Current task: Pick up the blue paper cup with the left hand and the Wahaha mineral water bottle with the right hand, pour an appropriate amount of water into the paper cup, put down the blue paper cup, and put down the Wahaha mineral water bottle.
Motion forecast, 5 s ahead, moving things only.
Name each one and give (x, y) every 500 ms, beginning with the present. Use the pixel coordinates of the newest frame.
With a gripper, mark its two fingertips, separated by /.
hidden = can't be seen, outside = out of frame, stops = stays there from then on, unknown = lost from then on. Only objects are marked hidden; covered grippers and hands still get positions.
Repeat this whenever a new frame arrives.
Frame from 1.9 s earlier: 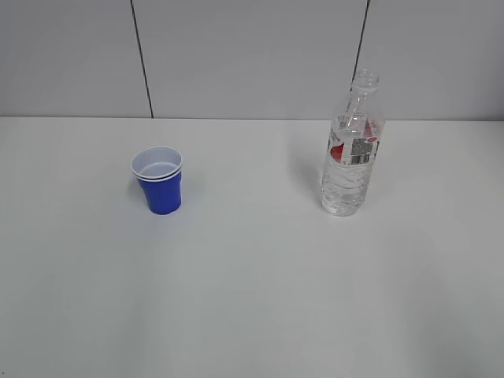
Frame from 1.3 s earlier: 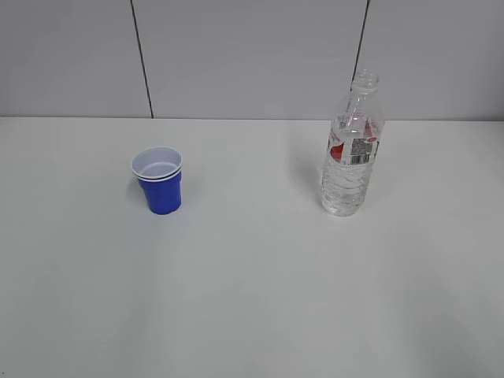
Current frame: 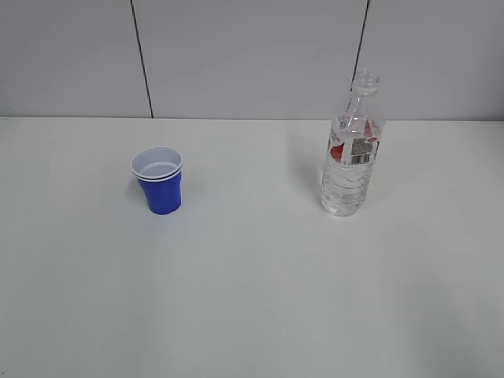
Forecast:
robot's left gripper: outside outside outside outside outside outside/(27, 84) (18, 111)/(61, 116) (49, 170)/(88, 175) (73, 186)/(111, 192) (98, 192)/(137, 196) (120, 190)/(155, 199)

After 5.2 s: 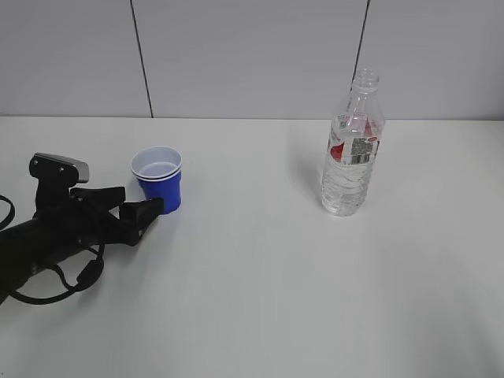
robot's left gripper: (126, 194)/(159, 203) (138, 194)/(170, 201) (143, 189)/(174, 195) (146, 189)/(177, 195) (149, 184)/(180, 190) (152, 184)/(182, 190) (152, 184)/(182, 190) (154, 179)/(183, 185) (155, 175)/(184, 181) stops

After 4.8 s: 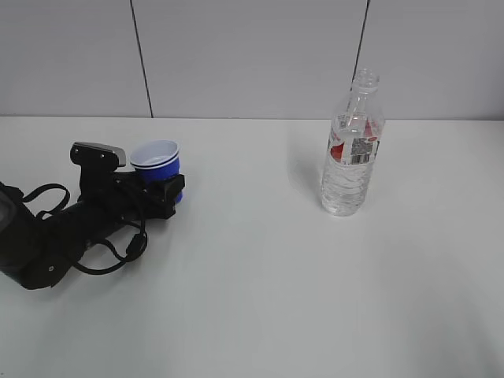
blue paper cup: (158, 172) (161, 174) (159, 168) (157, 162) (154, 157) (153, 155) (152, 154) (151, 153) (150, 151) stops
robot's left gripper: (157, 176)/(181, 181) (163, 174)/(185, 183) (155, 139)/(176, 155) (162, 153)/(181, 172) (162, 153)/(181, 172) (160, 151)/(179, 169) (160, 151)/(179, 169) (160, 151)/(179, 168) (158, 149)/(178, 166) (155, 148)/(176, 164) (154, 146)/(175, 162)
robot's right gripper: outside outside outside outside outside outside outside (436, 91)/(486, 68) (402, 148)/(439, 133) (381, 160)/(412, 149) (373, 161)/(412, 150)

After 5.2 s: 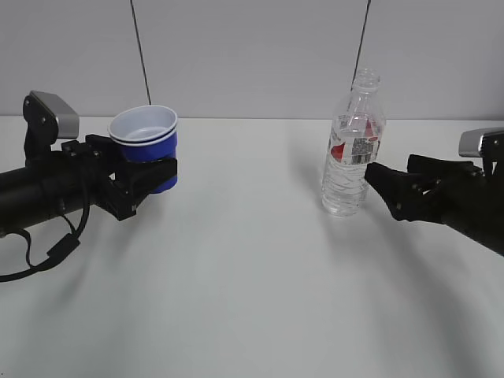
robot's right gripper: (369, 169)/(408, 159) (362, 153)/(399, 142) (341, 139)/(377, 126) (343, 148)/(380, 137) (341, 159)/(376, 149) (344, 153)/(378, 145) (341, 155)/(374, 146) (339, 156)/(372, 146) (337, 156)/(373, 142) (334, 161)/(368, 148) (332, 154)/(365, 142)

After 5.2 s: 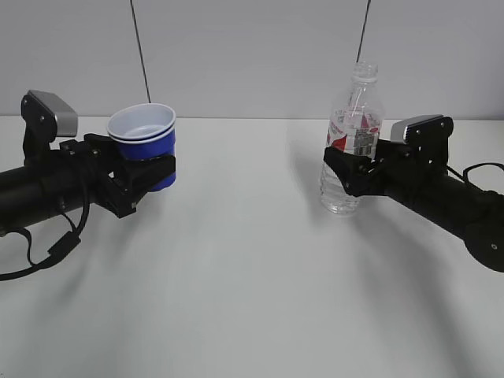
blue paper cup: (144, 146) (149, 149) (176, 162) (232, 167) (264, 173) (267, 173) (279, 178) (287, 182) (282, 176) stops
clear water bottle with red label: (351, 143) (348, 143) (348, 143) (358, 106) (365, 89) (365, 89) (363, 89) (360, 86) (358, 86) stops
robot's left gripper: (152, 144)/(173, 159) (152, 146)/(172, 160) (183, 162)/(201, 179) (251, 165)/(269, 184) (273, 179)/(287, 198) (273, 167)/(288, 188) (286, 176)/(301, 198) (292, 179)/(308, 202) (285, 171)/(302, 191) stops
robot's right gripper: (332, 153)/(363, 142) (331, 155)/(355, 145) (331, 153)/(355, 145) (344, 116)/(370, 102) (350, 106)/(375, 79) (352, 107)/(373, 76) (354, 106)/(372, 73) (354, 101)/(370, 66) (355, 98)/(369, 63) stops

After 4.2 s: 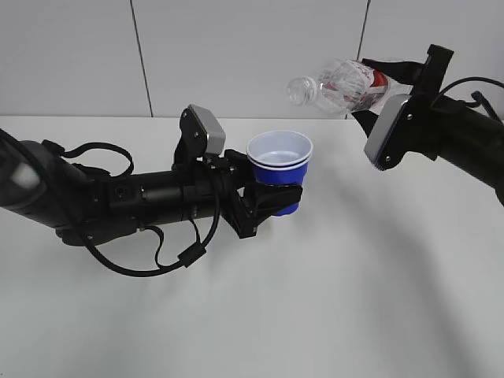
blue paper cup: (279, 172) (280, 174) (281, 176) (283, 180) (283, 182) stops
robot's left gripper: (284, 171)/(301, 190) (286, 174)/(302, 194) (286, 174)/(302, 194) (289, 179)/(304, 200) stops

